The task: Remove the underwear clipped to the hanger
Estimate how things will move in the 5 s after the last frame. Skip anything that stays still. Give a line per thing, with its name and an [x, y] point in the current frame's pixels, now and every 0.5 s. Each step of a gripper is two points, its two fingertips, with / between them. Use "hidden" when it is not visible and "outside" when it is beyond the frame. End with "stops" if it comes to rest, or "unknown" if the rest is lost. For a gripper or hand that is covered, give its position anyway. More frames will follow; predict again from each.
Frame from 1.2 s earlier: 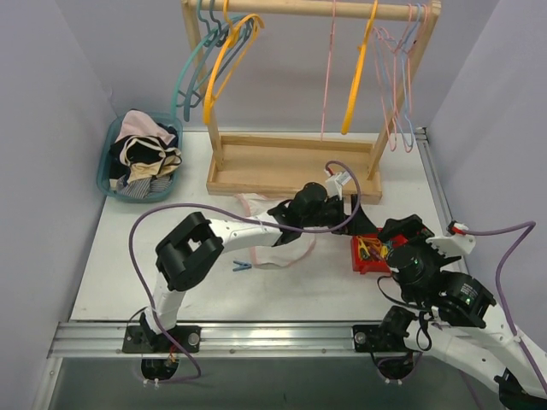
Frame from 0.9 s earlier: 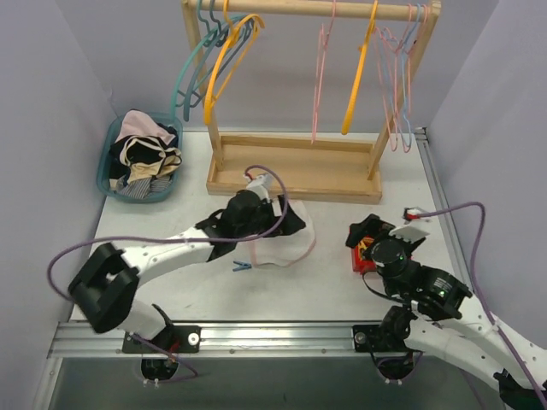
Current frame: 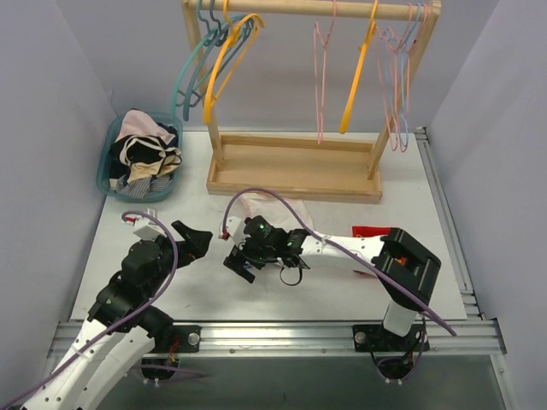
white underwear with pink trim: [279, 230] [279, 230] [279, 230] [279, 230] [279, 230] [271, 236] [245, 232] [159, 186] [149, 146] [153, 138] [153, 141]
robot's left gripper: [188, 241]/[210, 232] [184, 245]/[206, 236] [183, 246]/[205, 237] [216, 236]/[239, 232] [262, 225]/[286, 230] [277, 232]/[280, 233] [241, 216]/[241, 216] [143, 172]/[143, 172] [116, 111]/[119, 109] [140, 154]/[146, 144] [125, 129]/[138, 107]
robot's right gripper: [238, 273]/[251, 245] [237, 277]/[245, 253] [242, 268]/[244, 263] [309, 210]/[317, 209] [377, 221]/[383, 224] [370, 217]/[402, 237] [350, 218]/[382, 233] [319, 225]/[351, 232] [305, 228]/[337, 231] [302, 227]/[334, 230] [306, 219]/[337, 221]

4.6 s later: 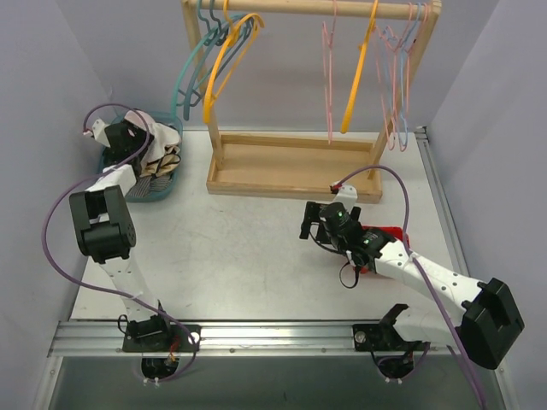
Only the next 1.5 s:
robot's left gripper: [136, 153]/[147, 135] [136, 135]/[152, 114] [206, 183]/[225, 179] unknown
robot's right gripper: [302, 226]/[334, 229] [307, 217]/[338, 219] [334, 214]/[361, 211] unknown

